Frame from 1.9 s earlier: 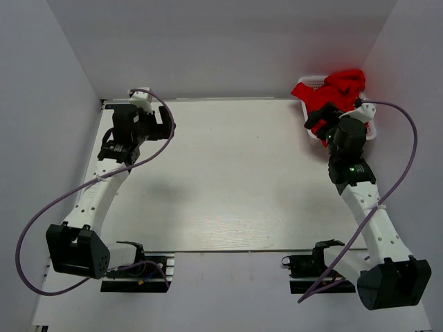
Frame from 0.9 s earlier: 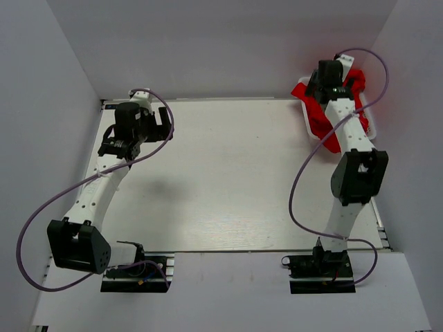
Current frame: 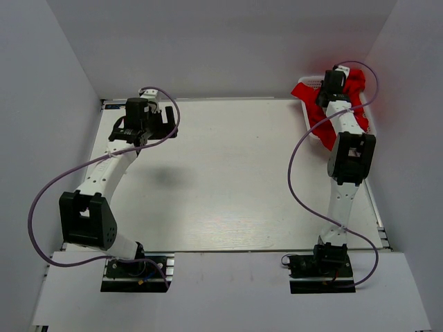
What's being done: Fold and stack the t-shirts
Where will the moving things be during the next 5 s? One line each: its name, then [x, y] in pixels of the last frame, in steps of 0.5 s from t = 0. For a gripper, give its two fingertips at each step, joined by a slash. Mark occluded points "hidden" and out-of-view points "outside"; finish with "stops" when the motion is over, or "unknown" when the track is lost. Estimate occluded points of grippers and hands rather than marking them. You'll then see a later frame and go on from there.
red t-shirt: [335, 114] [336, 113] [337, 95] [336, 60] [264, 77] [234, 145] [226, 165] [226, 165] [226, 165] [225, 165] [225, 160]
robot's left gripper: [156, 130]/[177, 129] [157, 129]/[178, 129] [155, 126]/[177, 125] [154, 124]/[176, 123] [154, 127]/[175, 127] [149, 136]/[171, 133] [153, 143]/[174, 140] [162, 149]/[182, 147] [180, 163]/[199, 163] [194, 166]/[194, 166] [192, 148]/[192, 148]
robot's right gripper: [323, 102]/[323, 102] [327, 96]/[327, 96] [352, 58]/[352, 58] [361, 0]/[361, 0] outside [235, 128]/[236, 128] [240, 130]/[256, 128] [258, 144]/[278, 143] [248, 174]/[266, 173] [249, 179]/[256, 178] [254, 170]/[254, 170]

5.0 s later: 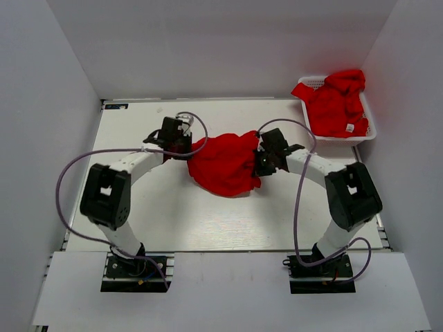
red t-shirt: [225, 163] [225, 128] [249, 91] [237, 97] [236, 73] [229, 93] [219, 139] [219, 142] [219, 142] [213, 144] [214, 150]
robot's left gripper: [193, 156]/[193, 156] [183, 92]/[183, 92] [168, 47]/[168, 47] [162, 16]/[162, 16] [183, 31]/[183, 31] [170, 64]/[170, 64] [151, 169]/[173, 165] [163, 147]/[184, 142] [174, 154]/[193, 151] [166, 156]/[184, 150] [156, 143]/[173, 136]
robot's right gripper: [253, 175]/[253, 175] [281, 110]/[281, 110] [319, 45]/[319, 45] [324, 28]/[324, 28] [292, 13]/[292, 13] [281, 82]/[281, 82] [240, 190]/[255, 184] [237, 146]/[256, 142] [247, 128]/[264, 126] [251, 137]/[268, 136] [248, 175]/[265, 172]

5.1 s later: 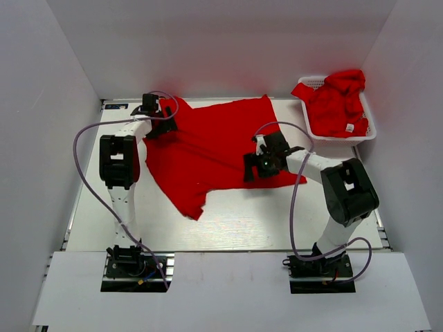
robot's left gripper: [158, 137]/[175, 131] [167, 123]/[183, 119] [152, 143]/[172, 138] [165, 207]/[185, 201] [164, 209]/[179, 204] [170, 199]/[170, 199] [171, 194]/[171, 194] [171, 196]/[171, 196] [169, 203]/[169, 203] [168, 212]/[168, 212] [166, 205]/[166, 205]
robot's right gripper: [244, 181]/[261, 177] [235, 192]/[250, 186] [249, 168]/[269, 167] [271, 168]/[292, 171] [276, 169]/[297, 173] [279, 172]/[300, 176] [282, 185]/[304, 189] [278, 189]/[298, 194] [278, 194]/[295, 199] [286, 198]/[286, 198] [290, 196]/[290, 196]

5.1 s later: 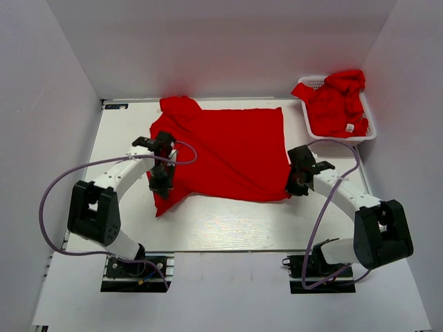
red t-shirt: [215, 154] [215, 150] [216, 145] [216, 143] [216, 141] stops
robot's left gripper: [167, 199]/[167, 199] [165, 174]/[165, 174] [162, 153]/[162, 153] [167, 142]/[167, 142] [166, 136]/[166, 136] [166, 133]/[166, 133] [160, 122]/[175, 132] [158, 121]/[178, 127] [159, 157]/[181, 156] [158, 165]/[178, 158] [156, 170]/[175, 162]
robot's right gripper: [290, 193]/[290, 193] [288, 179]/[288, 179] [287, 172]/[287, 172] [287, 169]/[287, 169] [287, 158]/[287, 158] [287, 153]/[287, 153] [281, 144]/[287, 146] [271, 145]/[290, 149] [257, 158]/[274, 158] [248, 157]/[265, 157] [250, 135]/[267, 136]

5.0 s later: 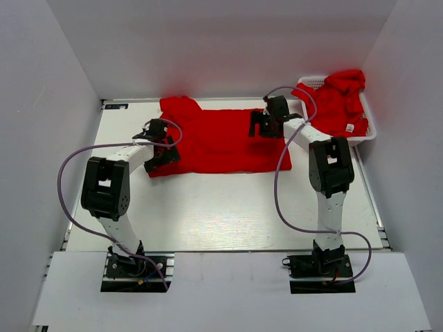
red t-shirt: [216, 140] [216, 140] [216, 140] [211, 158] [210, 173] stops
robot's left gripper: [156, 169]/[175, 162] [154, 160]/[173, 152] [162, 163]/[180, 156] [155, 204]/[174, 194] [148, 170]/[169, 159] [171, 104]/[190, 100] [191, 97]/[208, 99] [193, 109]/[209, 111] [203, 111]/[206, 112] [195, 110]/[196, 110] [196, 110]/[197, 110]
robot's right gripper: [250, 135]/[267, 136] [267, 145]/[286, 148] [258, 154]/[275, 157] [264, 182]/[281, 186] [265, 179]/[284, 182] [272, 142]/[292, 147] [275, 141]/[295, 146] [276, 142]/[295, 148] [277, 145]/[295, 150] [277, 136]/[295, 142] [277, 137]/[295, 143]

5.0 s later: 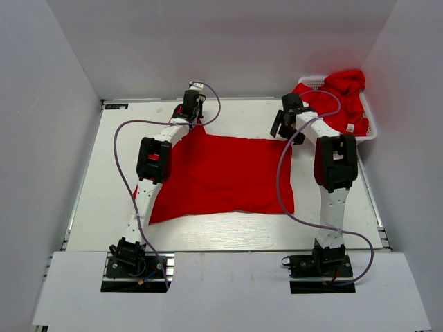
red t-shirt: [210, 173] [210, 173] [210, 174] [210, 177] [211, 180] [211, 184] [211, 186] stops
robot's left gripper: [196, 110]/[197, 110] [199, 109]/[200, 109] [194, 115]/[195, 115] [185, 121]/[186, 121] [175, 136]/[176, 136] [168, 152]/[170, 152] [163, 160]/[164, 160] [164, 179]/[166, 179] [167, 185]/[168, 185] [156, 198]/[178, 199] [161, 181]/[184, 179]
robot's right gripper: [277, 137]/[295, 143] [279, 138]/[292, 143] [288, 142]/[288, 142] [289, 146]/[289, 146] [290, 146]/[290, 146] [291, 149]/[291, 149] [292, 153]/[292, 153] [290, 156]/[290, 156] [290, 161]/[290, 161] [284, 166]/[297, 168] [280, 163]/[301, 166]

